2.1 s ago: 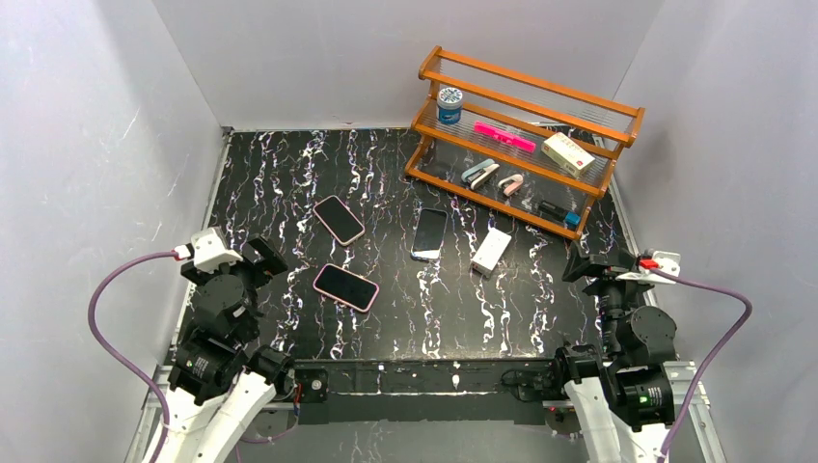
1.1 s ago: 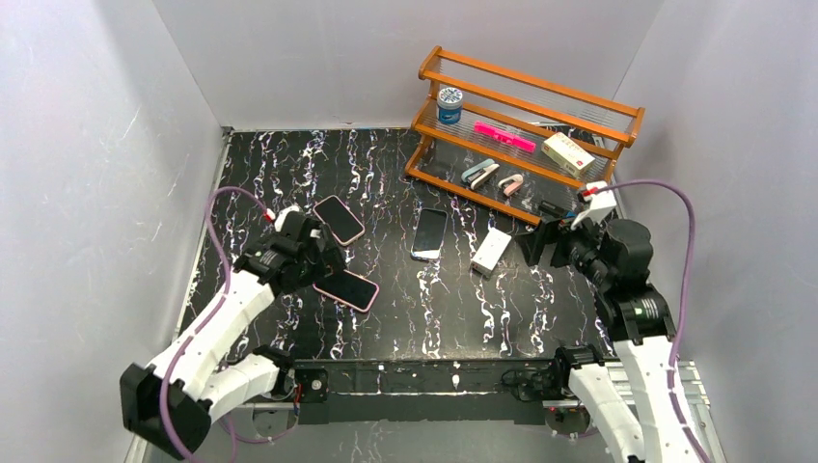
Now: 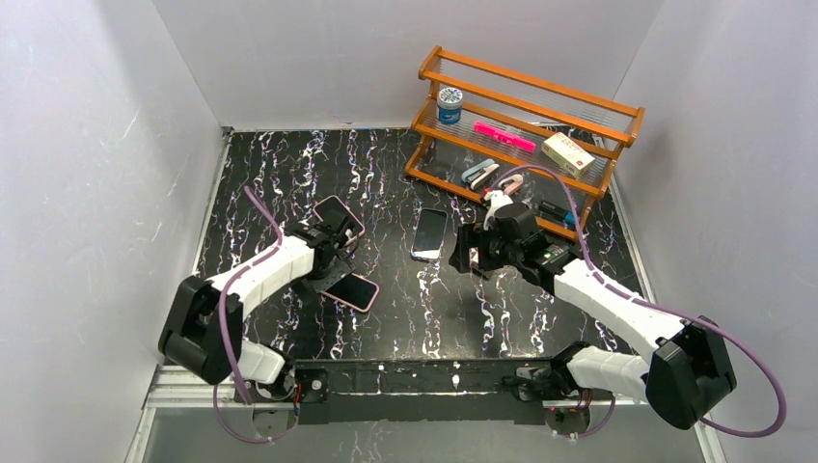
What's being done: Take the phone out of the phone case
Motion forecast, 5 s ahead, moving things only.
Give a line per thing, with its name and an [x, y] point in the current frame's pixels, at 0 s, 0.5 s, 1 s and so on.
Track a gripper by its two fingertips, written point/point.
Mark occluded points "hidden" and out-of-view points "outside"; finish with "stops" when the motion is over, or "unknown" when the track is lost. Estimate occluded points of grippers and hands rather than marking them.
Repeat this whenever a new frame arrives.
pink phone case: [346, 288] [346, 288] [347, 288] [351, 293] [364, 290] [367, 285] [368, 282] [380, 270] [405, 255] [400, 258] [394, 255]
black smartphone: [346, 288] [346, 288] [347, 288] [351, 293] [364, 290] [367, 285] [368, 282] [380, 270] [405, 255] [400, 258] [394, 255]
robot's left gripper: [315, 300]/[342, 276] [327, 293]/[350, 267] [329, 295]/[350, 273] [335, 292]/[354, 276] [350, 285]/[370, 270] [357, 282]/[375, 267] [353, 278]/[372, 264] [352, 255]/[376, 243] [382, 255]/[396, 249] [398, 249]/[400, 248] [389, 242]/[389, 242]
robot's right gripper: [450, 260]/[482, 255] [447, 265]/[478, 259] [446, 268]/[476, 261] [425, 288]/[452, 277] [396, 292]/[417, 285] [376, 298]/[390, 294] [376, 294]/[378, 294] [394, 287]/[396, 287] [416, 273]/[417, 273] [415, 280]/[415, 280] [410, 280]/[411, 273]

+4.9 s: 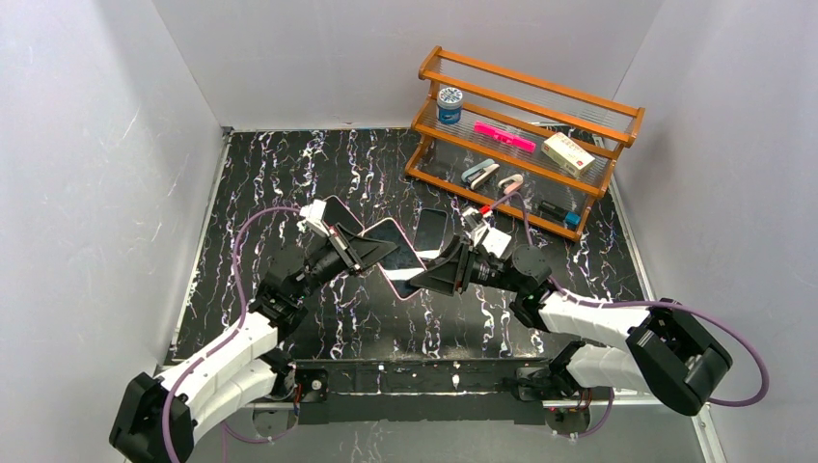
pink phone case: [396, 258] [385, 242] [384, 242] [382, 240] [380, 242] [381, 249] [389, 258] [395, 268] [397, 266] [399, 269] [402, 269]
black smartphone: [396, 258] [385, 242] [384, 242] [382, 240] [380, 242] [381, 249] [389, 258] [395, 268] [397, 266] [399, 269] [402, 269]
robot's left gripper: [392, 243]/[392, 242] [378, 228]/[378, 228] [376, 228]/[376, 228] [376, 227]/[375, 226] [372, 228]/[371, 226] [376, 235]/[376, 233] [388, 244]/[389, 243] [396, 253]/[397, 253] [399, 251]/[400, 252] [402, 253]/[403, 253] [407, 254]/[408, 254]
robot's right gripper: [412, 279]/[412, 274] [405, 282]/[404, 272] [400, 277]/[400, 272] [397, 275]/[397, 274] [393, 276]/[393, 275] [396, 288]/[397, 286] [427, 298]/[428, 280] [419, 300]/[416, 283] [411, 302]/[408, 292] [411, 302]/[410, 299] [415, 303]/[414, 299]

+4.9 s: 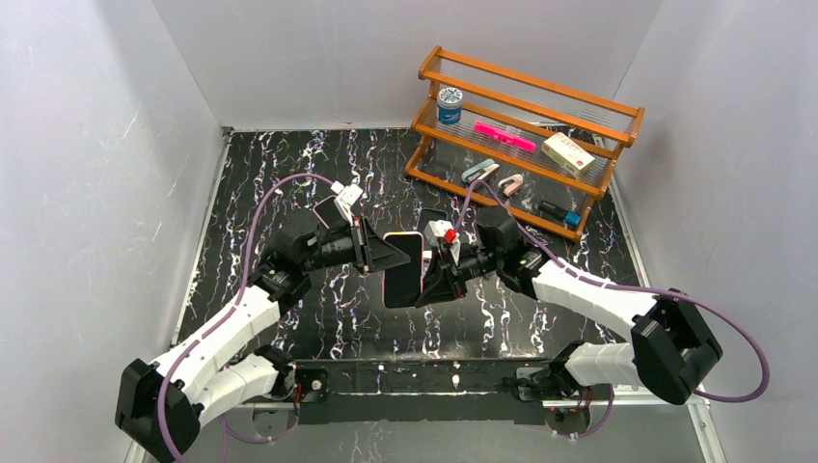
pink phone case: [403, 270] [401, 266] [400, 262] [389, 260] [384, 258] [385, 255] [385, 254] [385, 252] [386, 247] [400, 229] [403, 227]
black smartphone: [403, 270] [401, 266] [400, 262] [389, 260] [384, 258] [385, 255] [385, 254] [385, 252] [386, 247] [400, 229] [403, 227]
robot's left gripper: [406, 254]/[407, 254] [409, 254]/[410, 253] [405, 245]/[406, 243] [386, 249]/[387, 248] [378, 238]/[378, 237] [379, 234]/[379, 233] [380, 235]/[380, 234] [382, 235]/[382, 234] [387, 246]/[389, 241] [372, 253]/[381, 252] [381, 257]/[390, 257]
robot's right gripper: [415, 303]/[413, 299] [417, 305]/[415, 301] [412, 292]/[410, 287] [420, 277]/[424, 257] [425, 281]/[432, 282] [414, 279]/[417, 282] [411, 279]/[413, 281] [402, 271]/[404, 273] [396, 265]/[396, 266] [410, 247]/[410, 248] [409, 247]/[409, 248]

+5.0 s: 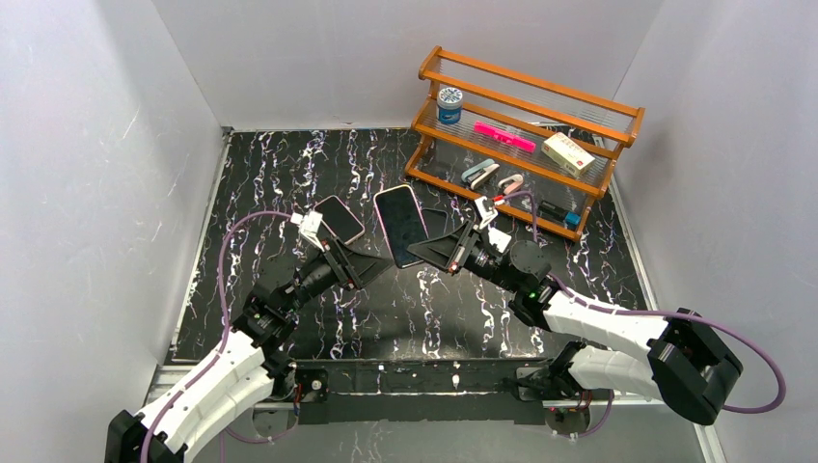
pink phone case: [403, 226] [401, 226] [398, 226] [409, 238] [385, 254] [382, 290] [382, 304] stops
black smartphone: [403, 226] [401, 226] [398, 226] [409, 238] [431, 252] [442, 287] [433, 304] [419, 309] stops
robot's left gripper: [381, 258]/[390, 258] [386, 261]/[394, 260] [394, 256]/[397, 254] [396, 257]/[397, 257] [367, 271]/[368, 271] [373, 310]/[374, 310] [372, 317]/[372, 317] [367, 320]/[368, 320] [362, 323]/[373, 320] [345, 319]/[371, 311] [337, 309]/[369, 300]
robot's right gripper: [409, 247]/[410, 247] [408, 247]/[408, 248] [404, 247]/[404, 248] [412, 261]/[413, 262] [433, 263]/[434, 264] [447, 312]/[449, 313] [431, 323]/[433, 324] [414, 325]/[425, 331] [407, 322]/[432, 331] [404, 331]/[435, 332] [419, 317]/[451, 316]

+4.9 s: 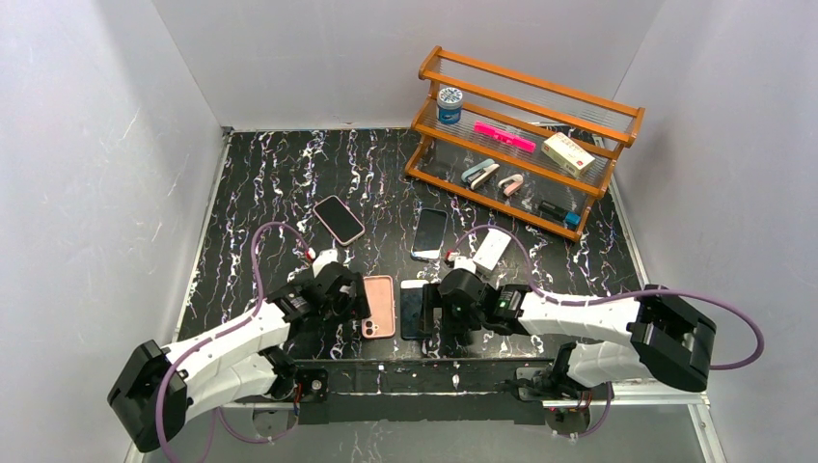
phone in pale cream case: [339, 220] [339, 220] [339, 220] [337, 221] [334, 223] [336, 234] [350, 241] [362, 238] [372, 238] [392, 242] [405, 240]
robot's left gripper: [337, 316]/[368, 308] [327, 257]/[359, 242] [330, 227]/[360, 213] [326, 233]/[355, 219] [326, 235]/[347, 222] [329, 248]/[350, 236] [345, 257]/[363, 241] [358, 254]/[372, 236] [369, 252]/[383, 236] [374, 249]/[393, 234] [378, 235]/[396, 225]
robot's right gripper: [419, 325]/[451, 324] [429, 279]/[459, 280] [432, 275]/[462, 272] [429, 282]/[458, 278] [427, 286]/[455, 280] [417, 286]/[440, 282] [405, 276]/[425, 276] [379, 253]/[399, 257] [373, 249]/[386, 252] [394, 255]/[397, 256] [421, 260]/[423, 261]

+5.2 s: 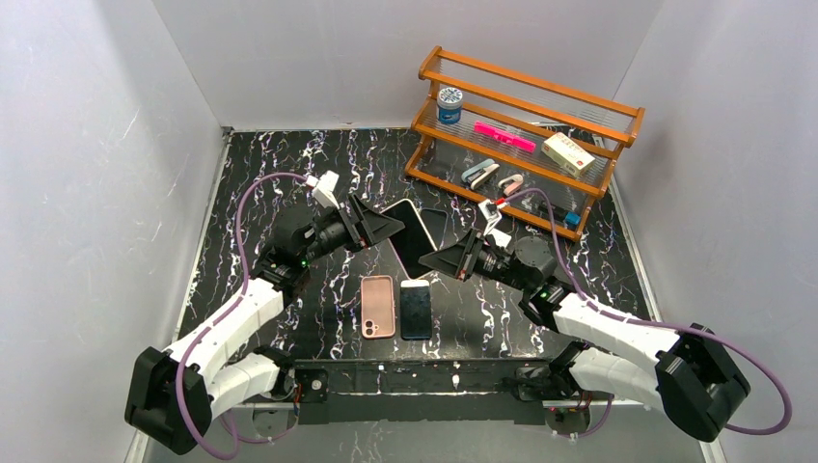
phone in pale cream case: [410, 238] [406, 241] [403, 238] [397, 229] [393, 225] [392, 226] [390, 228] [388, 231] [389, 239] [390, 250] [389, 252]
robot's left gripper: [387, 230]/[400, 222] [401, 226]/[405, 224] [404, 224]/[404, 223] [394, 215]/[394, 214] [388, 208]/[388, 207] [388, 210]/[388, 209] [391, 214]/[390, 213] [389, 218]/[390, 217] [395, 231]/[396, 231] [397, 237]/[397, 238] [397, 240]/[398, 240]
robot's right gripper: [421, 258]/[422, 258] [415, 259]/[415, 259] [414, 258]/[415, 257] [408, 262]/[409, 257] [405, 263]/[405, 258] [404, 265]/[404, 262] [402, 269]/[403, 265] [418, 281]/[425, 265] [420, 297]/[424, 274] [412, 292]/[411, 273] [407, 288]/[406, 281]

